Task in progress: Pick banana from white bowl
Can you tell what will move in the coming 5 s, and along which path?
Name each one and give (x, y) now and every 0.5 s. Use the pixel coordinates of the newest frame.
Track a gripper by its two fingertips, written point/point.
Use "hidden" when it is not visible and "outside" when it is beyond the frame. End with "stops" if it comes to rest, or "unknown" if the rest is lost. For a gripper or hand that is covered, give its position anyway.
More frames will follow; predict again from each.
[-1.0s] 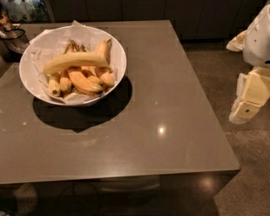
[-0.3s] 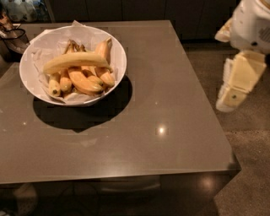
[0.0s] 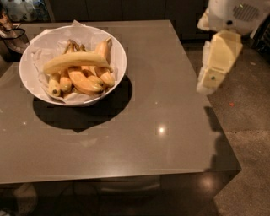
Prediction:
robot gripper: (204, 92)/(200, 27) (182, 78)/(177, 15) (172, 72)/(167, 8) (156, 66)/(147, 3) (153, 65)/(147, 1) (130, 61)/(125, 4) (115, 60)/(111, 8) (105, 60)/(101, 14) (96, 60)/(93, 20) (93, 63)/(91, 27) (86, 67)/(85, 33)

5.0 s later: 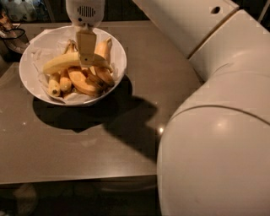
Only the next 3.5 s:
pale yellow banana: (76, 62) (76, 62) (76, 62) (76, 62) (76, 62) (75, 63) (75, 60) (78, 48)
robot gripper: (86, 67)/(85, 33) (80, 71)/(79, 39) (77, 73)/(77, 42) (76, 74)/(76, 44) (75, 75)/(76, 46) (75, 72)/(76, 55) (74, 67)/(75, 54) (76, 58)/(78, 44)

